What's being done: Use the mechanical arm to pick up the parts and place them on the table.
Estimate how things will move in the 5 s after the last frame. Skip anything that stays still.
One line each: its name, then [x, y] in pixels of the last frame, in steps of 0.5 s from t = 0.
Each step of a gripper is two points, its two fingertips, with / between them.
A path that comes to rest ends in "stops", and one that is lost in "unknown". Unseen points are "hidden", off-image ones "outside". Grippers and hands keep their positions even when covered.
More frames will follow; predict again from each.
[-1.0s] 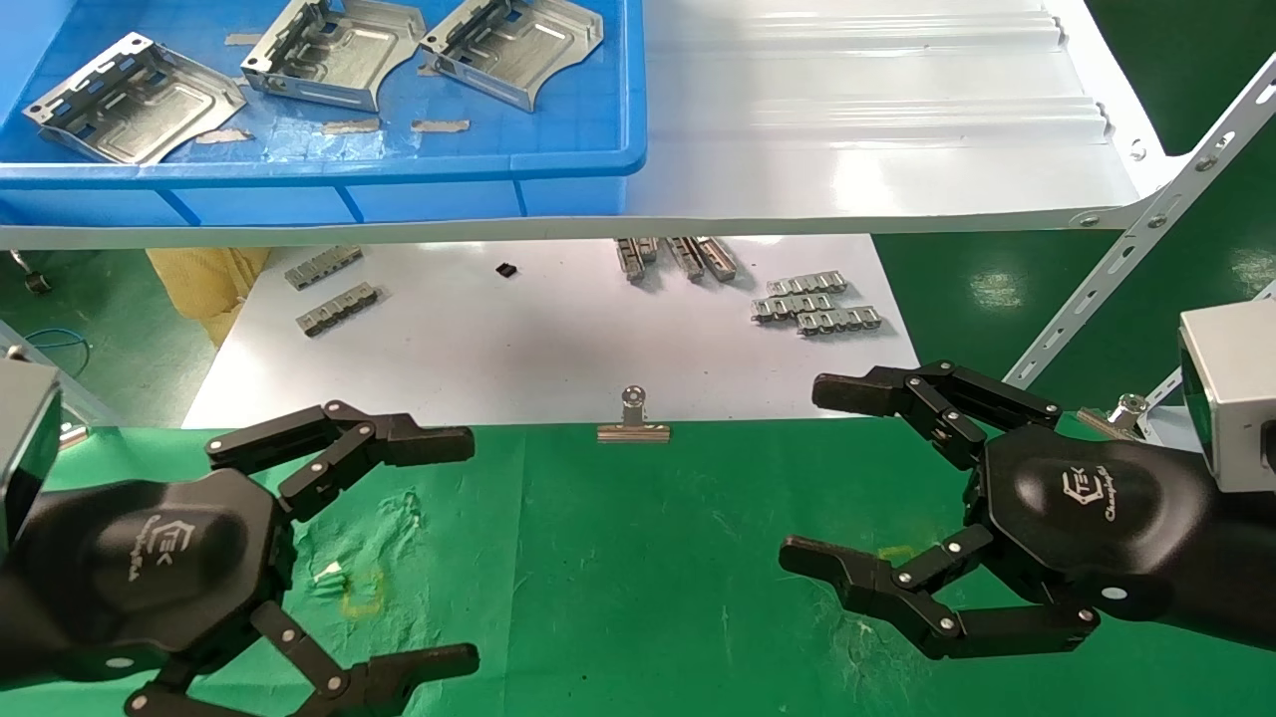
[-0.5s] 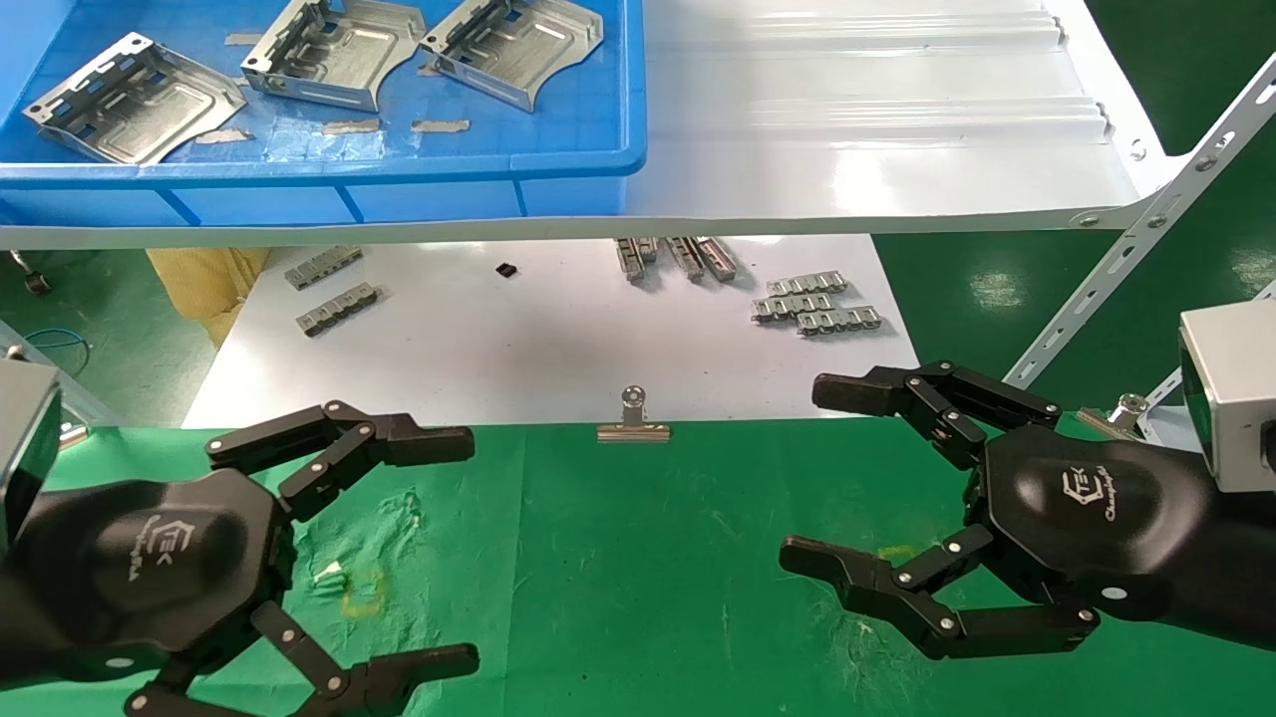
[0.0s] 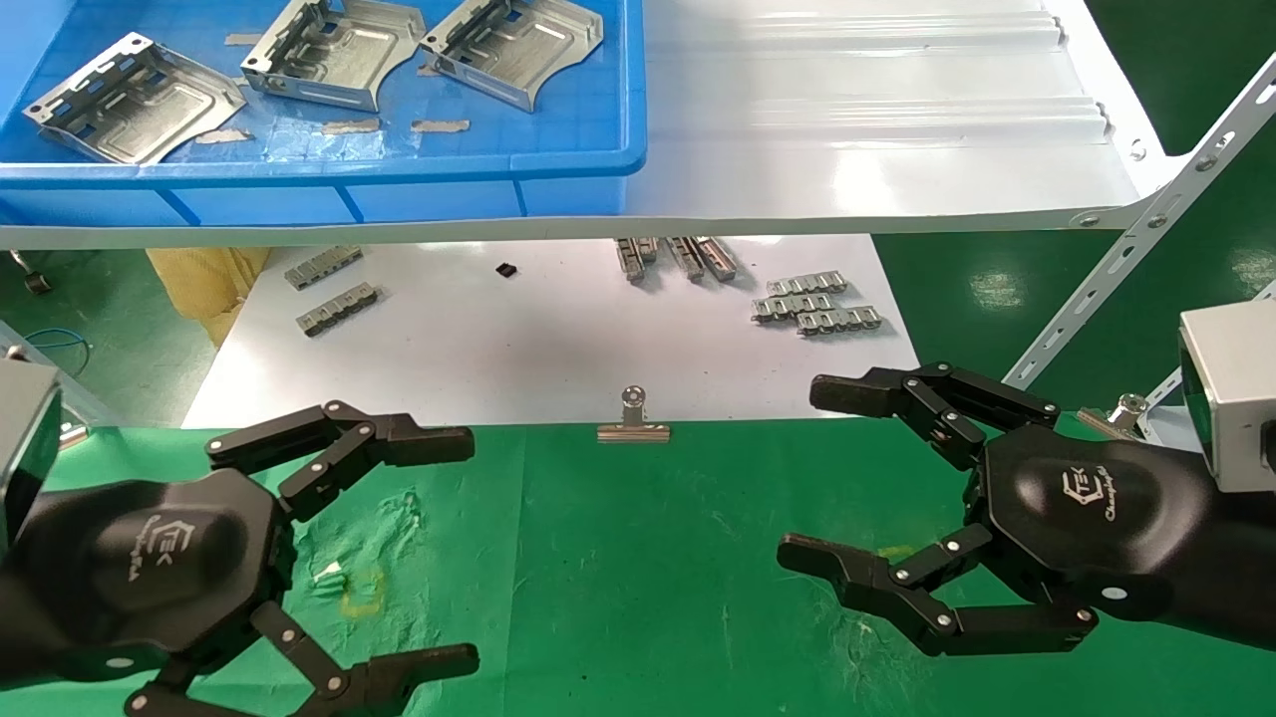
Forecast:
stamped metal bracket: [136, 100] [136, 100] [136, 100] [136, 100] [136, 100] [137, 100] [139, 100] [142, 100] [162, 98] [159, 74] [163, 0]
left gripper: [473, 444]/[476, 657] [413, 147]/[469, 261] [322, 55]/[354, 104] [231, 0]/[243, 16] [165, 14]/[175, 31] [145, 41]/[154, 54] [142, 53]/[150, 66] [139, 65]/[146, 77] [136, 74]/[142, 84] [130, 48]/[136, 58] [136, 0]/[142, 0]
right gripper: [811, 392]/[778, 552] [794, 404]/[766, 526] [777, 428]/[764, 488] [768, 448]/[766, 462] stops

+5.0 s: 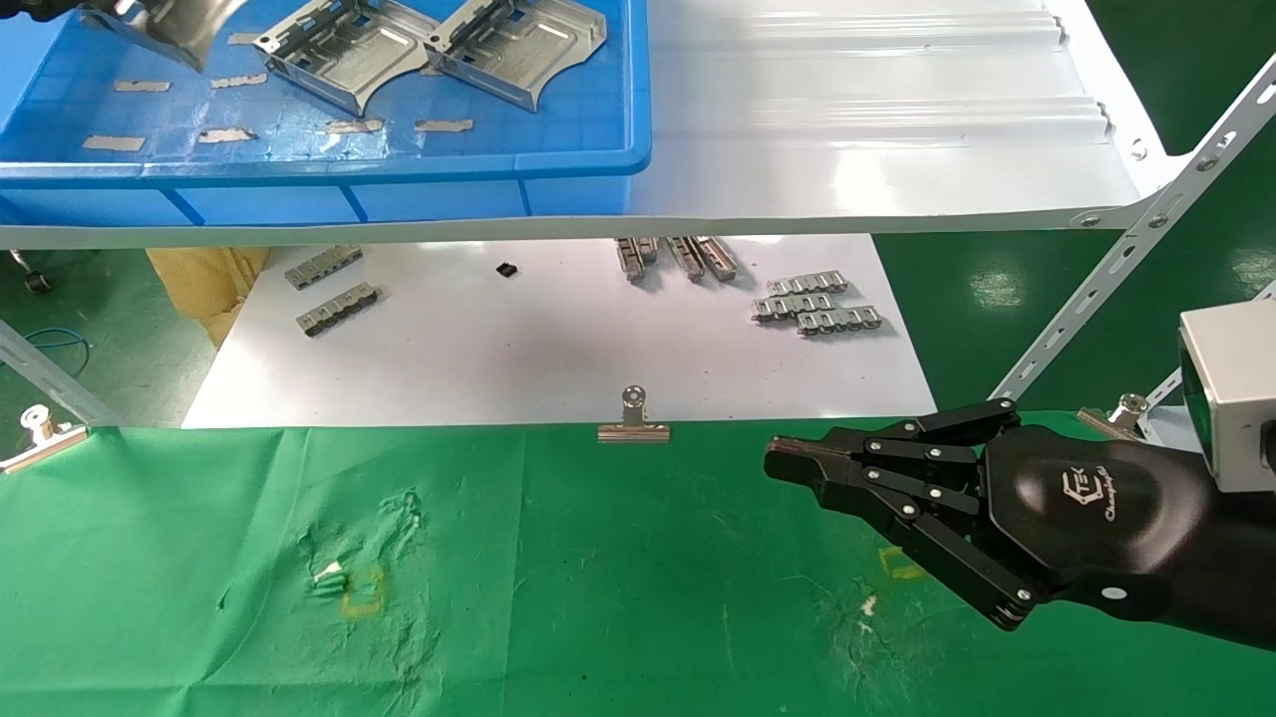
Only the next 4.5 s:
stamped metal bracket: [163, 0] [329, 104] [387, 432] [371, 514] [356, 595] [355, 611] stops
left gripper: [136, 0]/[142, 0] [359, 14]/[365, 28] [439, 358]/[441, 368] [417, 440]/[417, 457] [395, 521]/[394, 546] [394, 514]/[393, 565] [398, 484]/[399, 566] [403, 454]/[405, 568] [425, 446]/[430, 584] [448, 438]/[456, 601]
right gripper: [768, 448]/[766, 462] [768, 448]/[766, 462] [768, 448]/[766, 462] [768, 448]/[766, 462] [768, 448]/[766, 462] [768, 448]/[766, 462] [768, 448]/[766, 462] [768, 448]/[766, 462] [780, 428]/[766, 491] [793, 408]/[767, 520]

